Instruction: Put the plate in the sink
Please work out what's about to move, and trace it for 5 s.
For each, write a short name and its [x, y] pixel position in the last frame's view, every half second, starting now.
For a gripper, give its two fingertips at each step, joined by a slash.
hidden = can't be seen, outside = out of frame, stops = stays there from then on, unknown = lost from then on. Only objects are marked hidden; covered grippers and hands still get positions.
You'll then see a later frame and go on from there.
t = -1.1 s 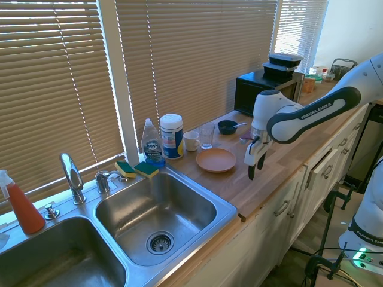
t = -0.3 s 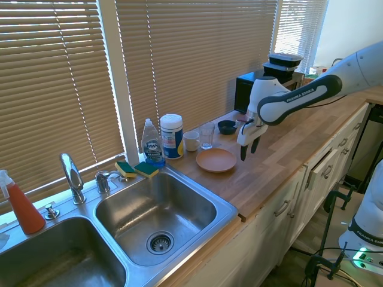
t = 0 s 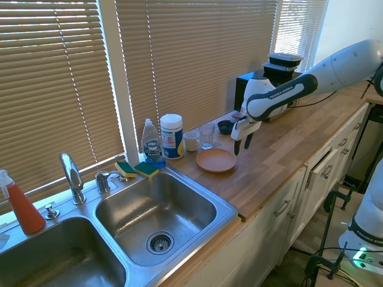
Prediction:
orange plate: [216, 160] [216, 160] [216, 160] [216, 161] [215, 162] [214, 162] [216, 165] [218, 168] [211, 166] [194, 172] [179, 189]
gripper: [245, 148]/[236, 153] [234, 147]/[226, 152] [229, 151]/[223, 156] [227, 154]/[221, 159] [226, 155]/[222, 158] [226, 156]/[224, 157] [225, 156]/[224, 156] [226, 160]/[226, 160] [221, 158]/[221, 158] [209, 160]/[209, 160] [191, 175]/[191, 175]

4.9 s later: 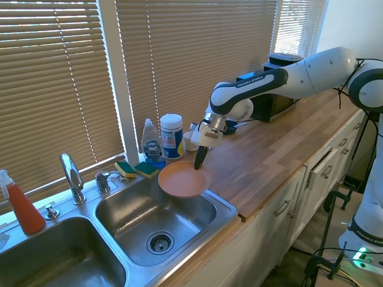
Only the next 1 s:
orange plate: [185, 179] [166, 217] [163, 231]
gripper: [197, 169]/[197, 169] [179, 198]/[179, 198] [174, 210]/[174, 210]

